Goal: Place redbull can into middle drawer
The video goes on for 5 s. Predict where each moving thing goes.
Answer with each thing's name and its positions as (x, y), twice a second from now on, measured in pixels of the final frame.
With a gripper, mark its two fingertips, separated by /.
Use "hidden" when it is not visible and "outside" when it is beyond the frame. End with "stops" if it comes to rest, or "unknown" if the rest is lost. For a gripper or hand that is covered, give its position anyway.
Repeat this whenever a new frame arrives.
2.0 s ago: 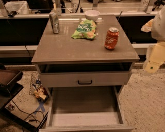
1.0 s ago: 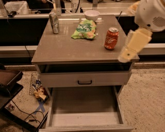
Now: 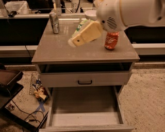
robot gripper with yellow fingers: (70, 43)/(94, 1) (64, 35)/(88, 1) (58, 31)/(80, 1) (44, 27)/(60, 1) (42, 27)/(56, 1) (42, 28)/(53, 1) (48, 31)/(54, 3) (46, 30)/(54, 3) (45, 27)/(54, 3) (46, 22)/(54, 3) (48, 20)/(52, 11)

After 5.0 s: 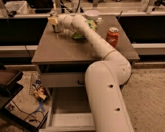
silver and blue Red Bull can: (55, 22) (55, 22) (58, 20) (62, 18) (67, 15) (79, 27) (92, 38) (94, 62) (93, 92) (90, 93) (85, 99)
robot gripper with yellow fingers: (48, 20)/(52, 11) (48, 20)/(51, 13) (50, 18)/(54, 13) (54, 16)/(57, 11) (58, 13)/(61, 9) (70, 24)/(74, 19) (83, 36)/(87, 29) (86, 59)/(91, 53) (84, 89)/(89, 82) (82, 90)/(86, 84) (78, 98)/(82, 92)

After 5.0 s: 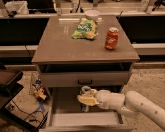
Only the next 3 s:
silver and blue Red Bull can: (85, 99) (80, 105) (78, 109) (76, 110) (75, 111) stops
robot gripper with yellow fingers: (78, 98)/(82, 92) (74, 105)/(77, 98) (72, 110)/(76, 102) (70, 111)/(73, 103) (69, 112)/(72, 105) stops

